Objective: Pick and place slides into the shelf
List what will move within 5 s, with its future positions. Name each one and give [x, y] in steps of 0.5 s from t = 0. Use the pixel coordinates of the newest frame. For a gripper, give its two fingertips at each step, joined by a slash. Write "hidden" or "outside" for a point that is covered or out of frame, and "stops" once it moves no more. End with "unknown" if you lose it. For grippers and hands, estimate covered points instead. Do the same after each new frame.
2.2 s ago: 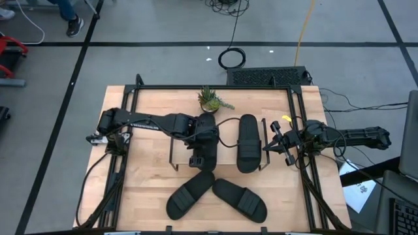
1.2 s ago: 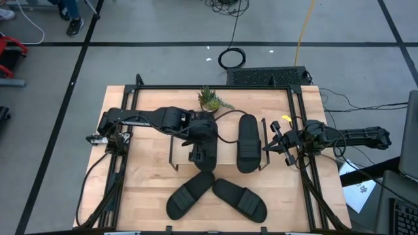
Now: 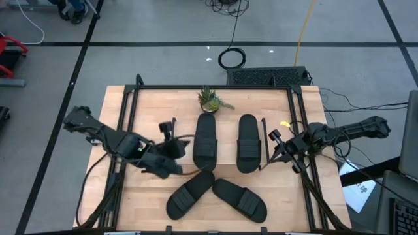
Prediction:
robot's left gripper: [190, 140]/[190, 140] [180, 133]/[180, 133] [169, 131]/[169, 131] [170, 133]/[170, 133] [170, 133]/[170, 134] [170, 133]/[170, 134] [170, 133]/[170, 134] [168, 141]/[168, 141] [166, 147]/[166, 147] stops
robot's right gripper: [270, 162]/[270, 162] [260, 164]/[260, 164] [253, 168]/[253, 168] [243, 168]/[243, 168] [244, 162]/[244, 162] [243, 156]/[243, 156] [242, 165]/[242, 165] [252, 162]/[252, 162] [262, 153]/[262, 153] [267, 166]/[267, 166] [268, 168]/[268, 168]

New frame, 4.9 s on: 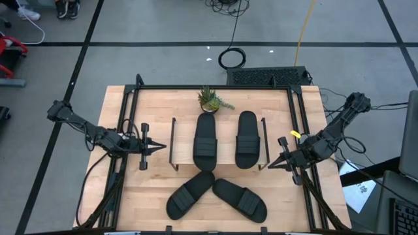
black slide sandal: [190, 195] [190, 195] [190, 195] [190, 195] [190, 195] [190, 195] [190, 195] [191, 193] [193, 191] [194, 189] [195, 180]
robot's left gripper: [166, 146]/[166, 147] [167, 155]/[167, 157] [168, 184]/[168, 184] [174, 188]/[174, 195] [176, 197]/[173, 211] [179, 197]/[175, 210] [185, 194]/[181, 203] [189, 188]/[185, 198] [186, 193]/[186, 194] [188, 193]/[188, 193] [195, 177]/[195, 177]

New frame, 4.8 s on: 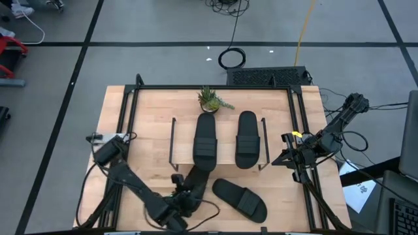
black slide sandal: [195, 188] [195, 172] [195, 166] [196, 167] [196, 168] [196, 168] [196, 167] [196, 167] [196, 166] [196, 162] [196, 159]
robot's left gripper: [194, 184]/[194, 184] [195, 171]/[195, 171] [195, 165]/[195, 165] [194, 167]/[195, 170] [193, 166]/[196, 176] [190, 170]/[192, 182] [196, 206]/[196, 208] [198, 199]/[198, 199] [198, 197]/[198, 197] [196, 189]/[196, 189] [194, 185]/[194, 185]

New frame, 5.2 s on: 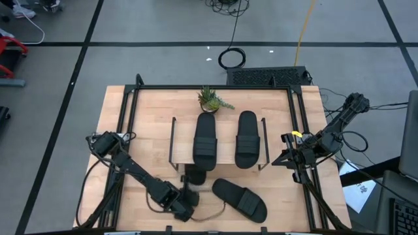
robot's left gripper: [194, 196]/[194, 196] [197, 199]/[197, 199] [179, 159]/[179, 159] [166, 148]/[166, 148] [168, 148]/[168, 148] [172, 142]/[172, 143] [172, 141]/[172, 142] stops
robot's right gripper: [273, 165]/[273, 165] [272, 165]/[272, 165] [272, 165]/[272, 165] [271, 166]/[271, 166] [270, 156]/[270, 155] [267, 152]/[273, 143] [271, 196]/[276, 181] [262, 202]/[266, 187] [256, 216]/[256, 202] [252, 225]/[252, 212] [251, 215]/[254, 206]

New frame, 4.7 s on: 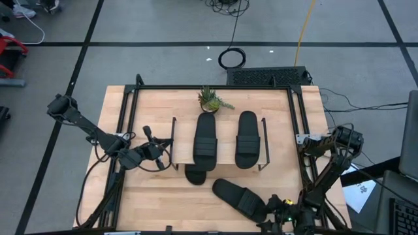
robot's right gripper: [256, 226]/[257, 214] [248, 214]/[251, 205] [248, 218]/[249, 208] [256, 210]/[256, 209] [259, 207]/[259, 205] [259, 209]/[259, 208] [256, 206]/[257, 202] [254, 212]/[255, 207] [254, 214]/[256, 207] [250, 209]/[255, 203] [246, 206]/[250, 201]

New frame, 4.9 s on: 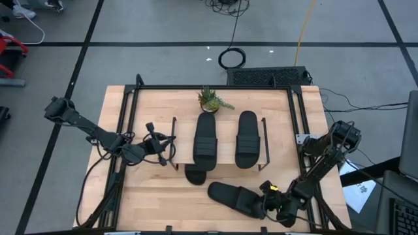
robot's right gripper: [247, 207]/[252, 202] [241, 199]/[246, 195] [240, 195]/[242, 193] [241, 200]/[241, 200] [244, 200]/[244, 200] [244, 203]/[244, 203] [244, 207]/[244, 207] [248, 211]/[250, 208] [252, 206]/[255, 202] [253, 206]/[256, 201] [248, 201]/[250, 195]

